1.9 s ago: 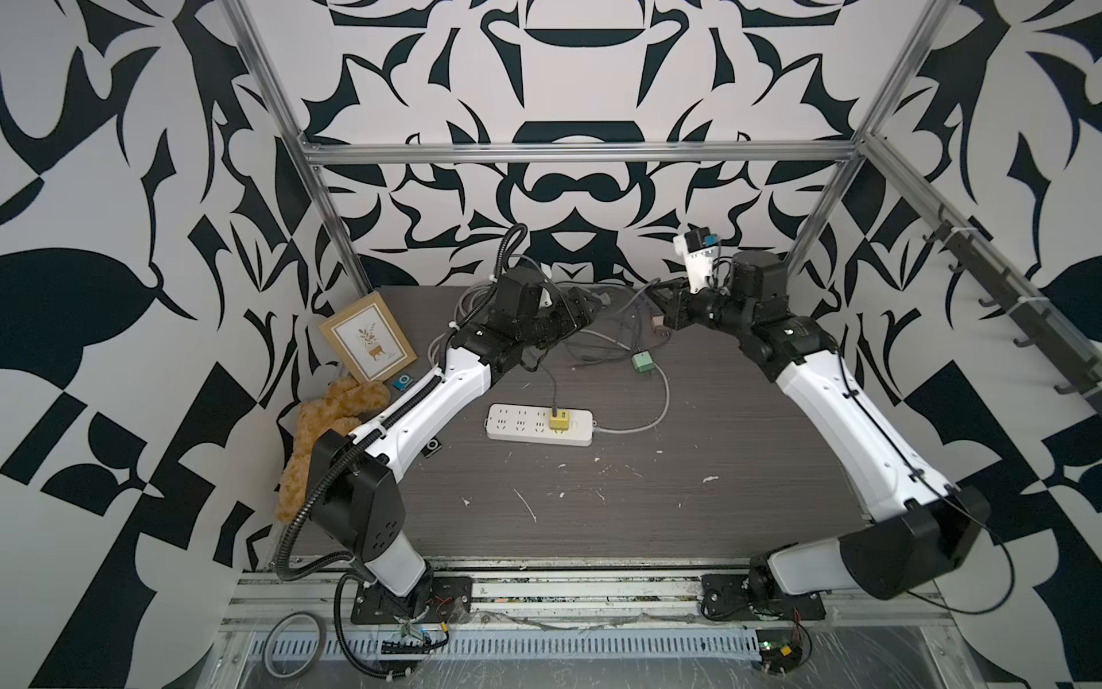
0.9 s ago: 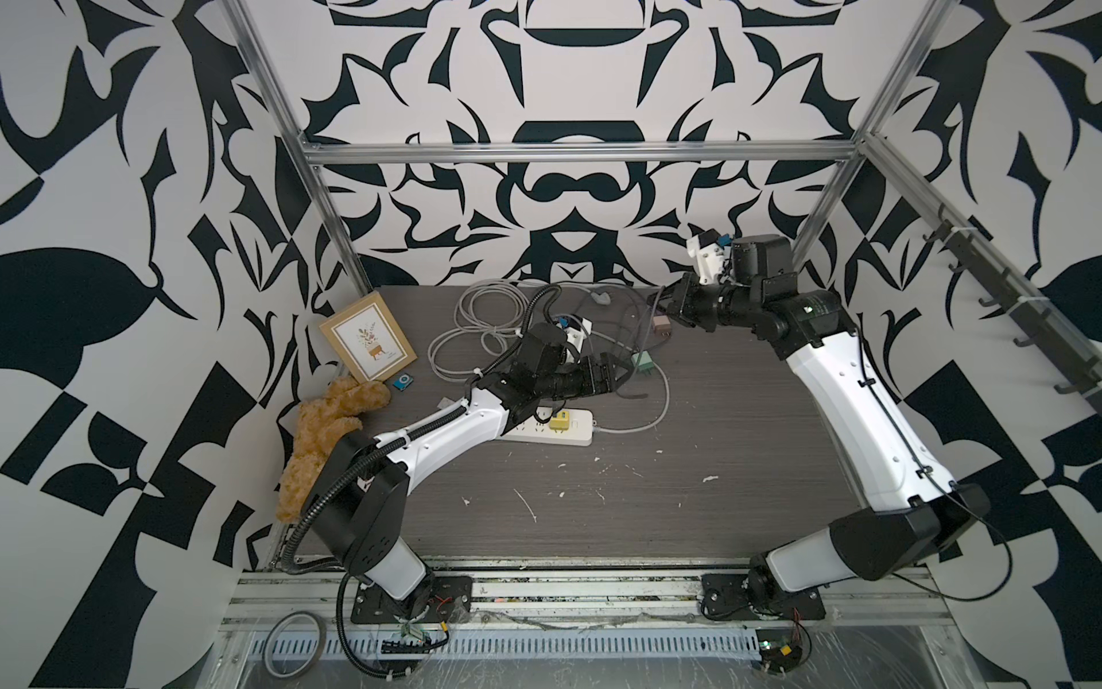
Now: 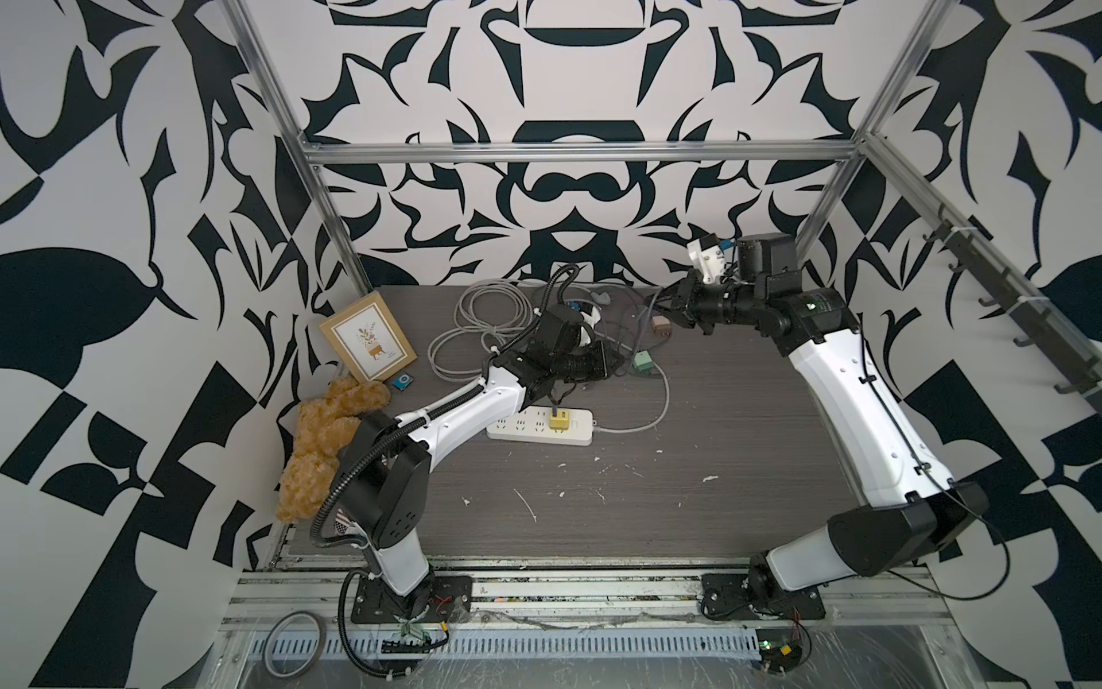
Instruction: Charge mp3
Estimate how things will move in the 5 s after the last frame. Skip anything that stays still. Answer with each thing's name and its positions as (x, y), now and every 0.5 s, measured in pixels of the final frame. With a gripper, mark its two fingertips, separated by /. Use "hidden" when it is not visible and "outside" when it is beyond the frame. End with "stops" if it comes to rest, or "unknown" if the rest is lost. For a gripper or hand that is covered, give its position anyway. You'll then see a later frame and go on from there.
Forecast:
dark grey charging cable: (616, 336) (622, 336) (621, 336) (618, 336) (618, 336) (618, 337) (618, 342) (612, 354) (622, 369) stops
robot's left gripper: (620, 360)/(622, 360) (618, 356)/(627, 354) (610, 360)/(633, 356) (615, 352)/(620, 352) (598, 347)/(622, 346) (599, 333)/(627, 333) (612, 323)/(637, 325) (564, 359)/(600, 355) (531, 405)/(574, 394) (528, 420)/(569, 405) (529, 409)/(567, 397)
robot's right gripper: (646, 299)/(646, 300) (657, 304)/(657, 305) (653, 305)/(654, 306) (641, 311)/(642, 312) (640, 311)/(641, 312) (636, 311)/(637, 311) (627, 309)/(628, 310) (653, 318)/(653, 318) (662, 367)/(672, 372) (697, 414)/(719, 424) (679, 524)/(694, 526)

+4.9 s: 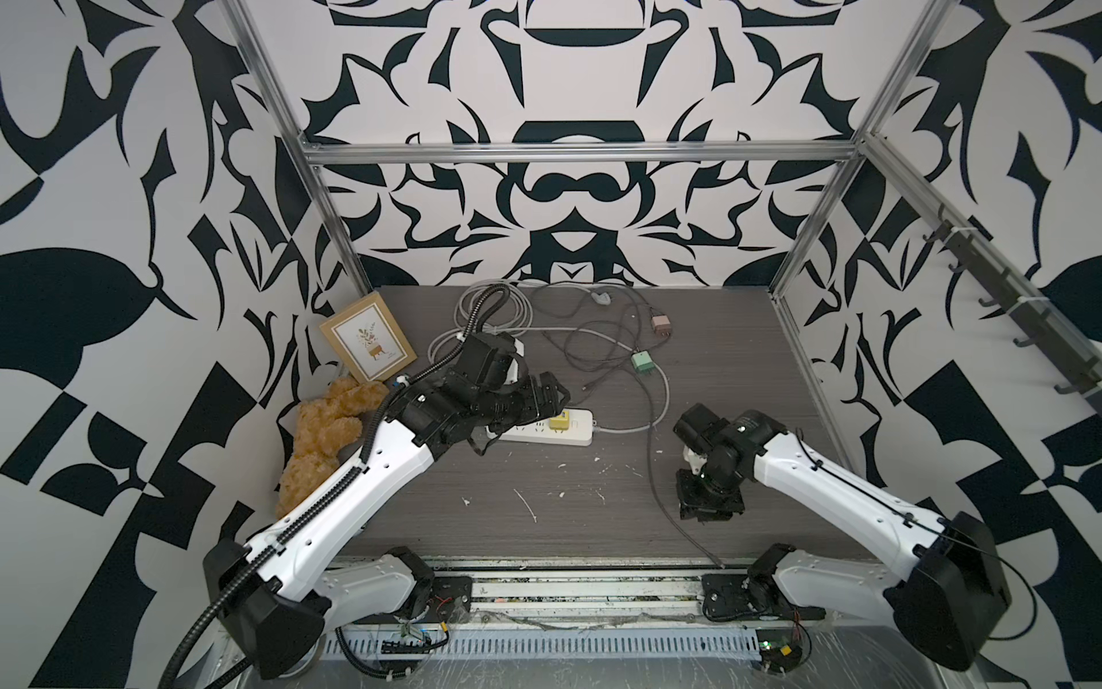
dark grey charging cable: (627, 372) (627, 372) (627, 372) (606, 351) (603, 346) (603, 345) (601, 342) (599, 341) (599, 341) (594, 336) (589, 331)
robot's left gripper: (530, 410)/(569, 397) (522, 417)/(559, 406) (517, 418)/(553, 407) (547, 423)/(583, 418) (593, 443)/(630, 447) (600, 441)/(622, 445) (613, 434)/(616, 435) (620, 411)/(622, 411) (626, 414)/(628, 414) (551, 374)/(593, 372) (561, 344)/(603, 333)
robot's right gripper: (680, 512)/(695, 515) (663, 525)/(673, 526) (668, 522)/(668, 522) (631, 431)/(631, 431) (622, 382)/(622, 382) (621, 390)/(621, 390) (620, 391)/(620, 391) (603, 384)/(616, 392) (605, 375)/(609, 379) (634, 322)/(634, 323) (601, 292)/(601, 293)

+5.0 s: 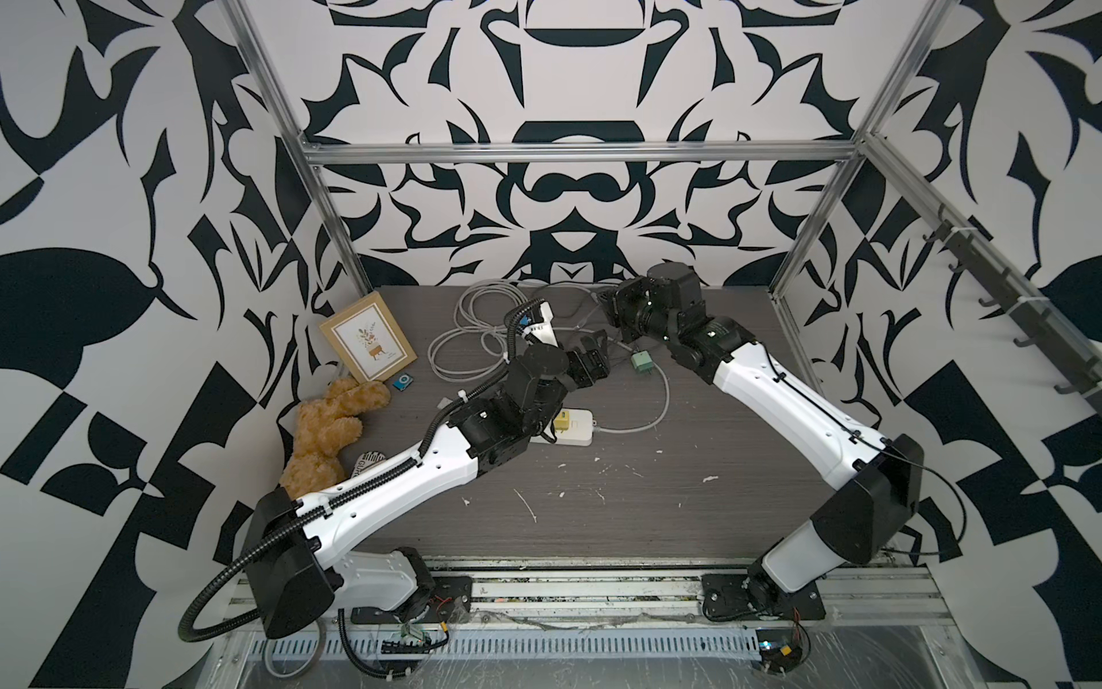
robot's left gripper: (561, 344)/(603, 333) (553, 327)/(580, 315) (575, 322)/(590, 315) (582, 322)/(585, 320) (576, 307)/(578, 304) (595, 315)/(597, 312) (595, 317)/(597, 315) (588, 338)/(601, 318) (602, 332)/(611, 318) (605, 329)/(612, 318) (612, 328)/(613, 325)
robot's right gripper: (601, 292)/(601, 293) (601, 291)/(601, 291) (599, 289)/(599, 290) (602, 293)/(602, 294) (606, 290)/(606, 305) (603, 292)/(602, 302) (600, 302)/(600, 303) (632, 309)/(632, 309) (624, 317)/(624, 318) stops

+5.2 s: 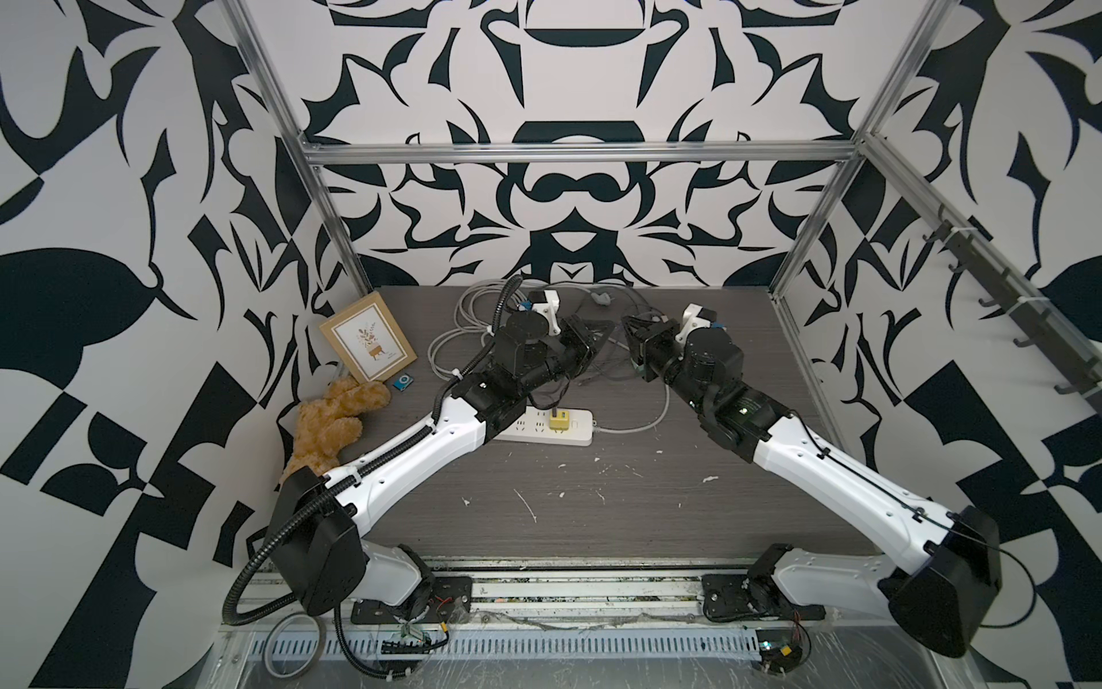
robot's left gripper: (612, 328)/(614, 325) (603, 314)/(604, 311) (613, 318)/(614, 316) (613, 319)/(614, 316) (564, 338)/(582, 308) (428, 440)/(470, 418) (409, 464)/(453, 455) (404, 461)/(435, 456) (417, 447)/(442, 440) (425, 443)/(446, 435) (433, 452)/(459, 437)
robot's right gripper: (625, 319)/(625, 319) (642, 312)/(641, 325) (625, 317)/(624, 327) (621, 315)/(621, 316) (623, 326)/(623, 327) (622, 351)/(622, 352) (614, 357)/(614, 358) stops

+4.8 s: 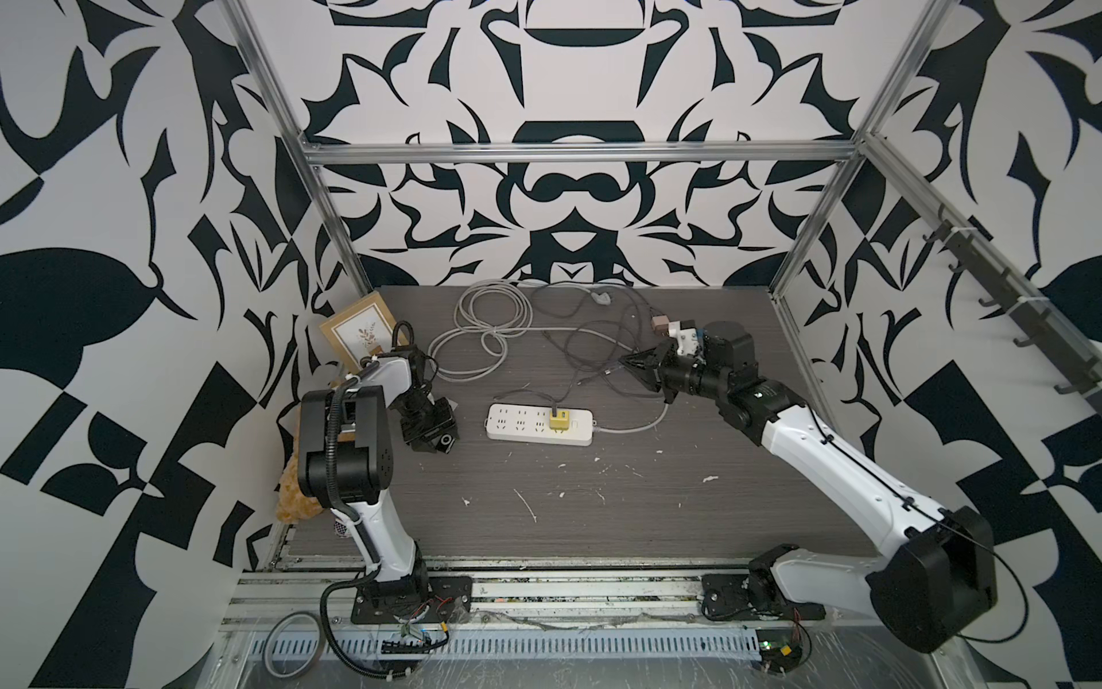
black mp3 player: (444, 443) (446, 444) (448, 444) (446, 444) (446, 445) (445, 445) (451, 441) (475, 419) (499, 399) (523, 384) (523, 384)
robot's left gripper: (435, 449)/(457, 438) (432, 448)/(458, 438) (438, 451)/(460, 446) (439, 444)/(456, 440) (439, 445)/(455, 441) (435, 451)/(453, 447) (433, 448)/(451, 443) (438, 446)/(450, 442) (496, 393)/(504, 386) (520, 379)/(526, 372) (521, 379)/(526, 372)
robot's right gripper: (620, 360)/(621, 361) (620, 360)/(621, 361) (619, 361)/(619, 362) (619, 361)/(620, 362) (619, 361)/(620, 362) (619, 361)/(620, 362) (622, 360)/(622, 361) (622, 361)/(622, 362) (585, 356)/(586, 357) (543, 363)/(544, 363) (542, 357)/(543, 357)

